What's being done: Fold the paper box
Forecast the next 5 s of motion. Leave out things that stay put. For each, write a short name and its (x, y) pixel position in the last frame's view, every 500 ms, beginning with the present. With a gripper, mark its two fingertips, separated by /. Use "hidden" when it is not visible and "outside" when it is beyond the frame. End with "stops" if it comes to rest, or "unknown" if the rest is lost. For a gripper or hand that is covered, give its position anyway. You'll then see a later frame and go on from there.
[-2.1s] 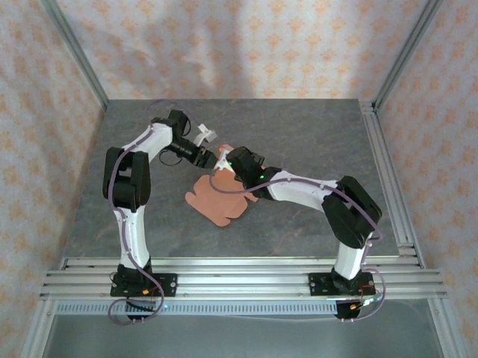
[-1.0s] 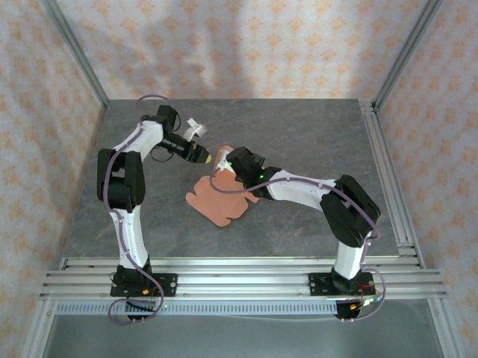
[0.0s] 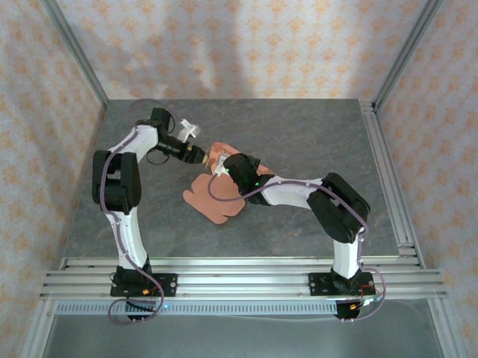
robot's left gripper: (198, 156)/(206, 160) (199, 148)/(207, 152) (203, 154)/(210, 159) (204, 157)/(210, 161) (209, 160)/(213, 164) (204, 160)/(209, 164) (202, 148)/(206, 151) (206, 152)/(210, 155) (209, 155)/(212, 158) (213, 157)/(217, 160) (213, 158)/(216, 161)

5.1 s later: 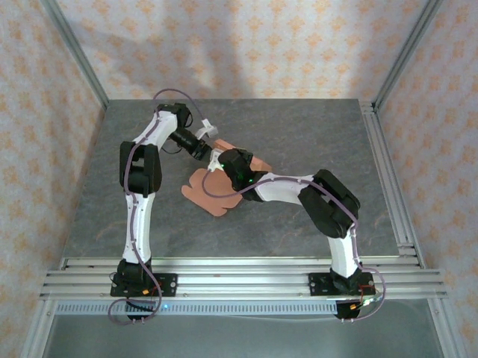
salmon-pink paper box: (226, 176) (224, 171) (220, 166) (218, 163) (217, 161) (223, 158) (231, 160) (238, 163) (227, 172) (226, 167) (226, 166)
robot's left gripper: (212, 158)/(216, 161) (208, 156)/(214, 159) (206, 151)/(213, 154) (206, 149)/(212, 152) (202, 143)/(209, 146) (193, 139)/(203, 141) (182, 137)/(195, 137) (190, 142)/(203, 143) (187, 141)/(202, 141) (181, 146)/(197, 145) (180, 143)/(196, 143)
robot's right gripper: (239, 151)/(239, 151) (237, 147)/(237, 147) (237, 147)/(237, 147) (233, 144)/(233, 144) (238, 145)/(238, 145) (245, 141)/(245, 141) (256, 145)/(256, 145) (264, 147)/(264, 147) (251, 154)/(251, 153) (239, 145)/(239, 145) (237, 144)/(237, 144)

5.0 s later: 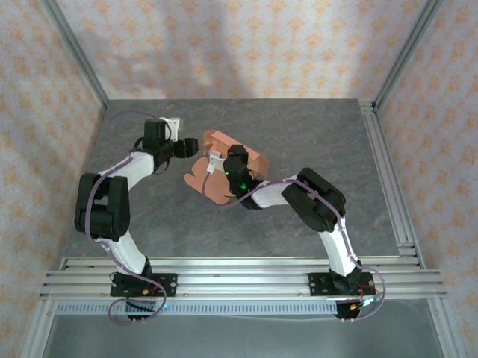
salmon-pink paper box: (226, 166) (226, 166) (226, 167) (226, 167) (226, 168) (227, 169) (229, 169) (231, 169) (234, 174) (237, 181) (239, 186)
robot's left gripper: (180, 144)/(196, 144) (190, 140)/(202, 139) (198, 149)/(209, 150) (201, 147)/(212, 149) (209, 145)/(217, 147) (213, 147)/(217, 148) (214, 147)/(215, 148) (215, 149)/(216, 149) (214, 151)/(215, 152) (222, 161)/(224, 162) (225, 163)/(226, 164)
robot's right gripper: (237, 144)/(237, 144) (237, 146)/(237, 146) (237, 146)/(237, 146) (237, 147)/(237, 147) (237, 149)/(237, 148) (237, 148)/(237, 148) (236, 151)/(237, 146) (228, 157)/(242, 138) (239, 137)/(262, 128) (253, 128)/(269, 129) (233, 151)/(245, 154)

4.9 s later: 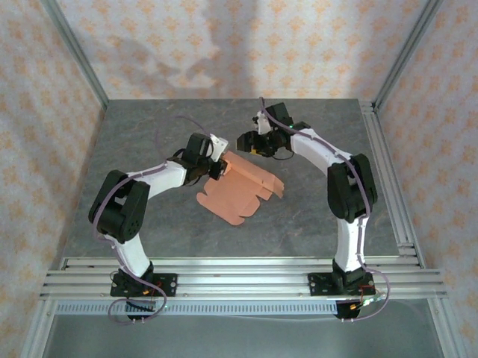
robot's left gripper: (223, 164)/(225, 165) (225, 163)/(228, 164) (224, 163)/(230, 166) (225, 165)/(230, 167) (227, 167)/(231, 169) (228, 167)/(232, 169) (226, 168)/(231, 170) (227, 167)/(231, 168) (228, 168)/(230, 169) (232, 171)/(232, 171) (233, 163)/(233, 163)
robot's right gripper: (237, 149)/(249, 152) (232, 156)/(242, 159) (233, 156)/(241, 158) (233, 156)/(240, 160) (235, 157)/(242, 161) (235, 158)/(243, 160) (234, 160)/(243, 161) (233, 159)/(242, 161) (233, 159)/(242, 161) (234, 158)/(247, 161) (266, 142)/(276, 148)

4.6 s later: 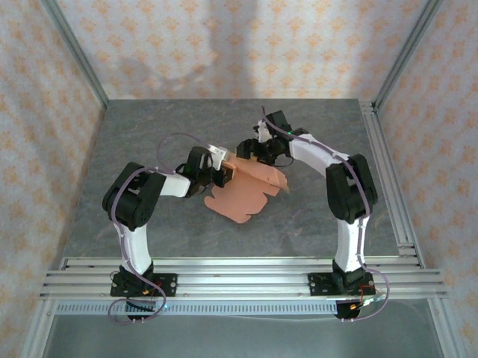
salmon-pink paper box: (243, 186) (241, 181) (238, 176) (238, 172) (244, 161) (236, 133) (235, 128) (235, 130) (235, 132) (234, 137) (232, 140)
robot's left gripper: (233, 171)/(233, 171) (235, 163)/(235, 163) (236, 159)/(237, 159) (235, 159)/(235, 159) (233, 149)/(234, 149) (228, 135)/(228, 135) (228, 132)/(228, 132) (228, 134)/(228, 134) (225, 135)/(225, 135) (221, 137)/(221, 137) (209, 139)/(209, 139)
robot's right gripper: (238, 156)/(252, 161) (263, 145)/(272, 150) (242, 154)/(250, 157) (241, 153)/(249, 156) (269, 144)/(281, 152) (281, 130)/(287, 140) (263, 118)/(265, 127) (249, 116)/(251, 121) (252, 124)/(252, 124) (249, 129)/(250, 131) (253, 124)/(265, 132)

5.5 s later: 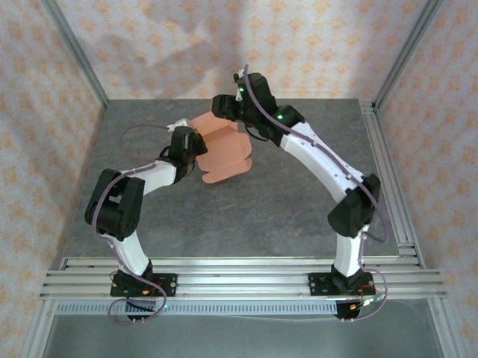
salmon-pink paper box: (222, 145) (222, 145) (222, 144) (222, 143) (222, 144) (223, 146) (223, 146) (224, 146) (227, 147) stops
robot's left gripper: (199, 139)/(199, 139) (198, 138)/(198, 138) (198, 138)/(198, 138) (198, 139)/(198, 139) (198, 139)/(199, 139) (199, 140)/(200, 140) (201, 141)/(201, 141) (201, 141)/(201, 141) (207, 141)/(208, 141) (213, 141)/(213, 141) (213, 139)/(213, 139)
robot's right gripper: (216, 104)/(233, 105) (216, 114)/(228, 115) (220, 115)/(223, 116) (218, 113)/(226, 114) (219, 114)/(229, 115) (220, 113)/(230, 113) (220, 114)/(225, 115) (221, 118)/(234, 119) (267, 101)/(280, 104) (256, 117)/(265, 118) (241, 134)/(248, 133)

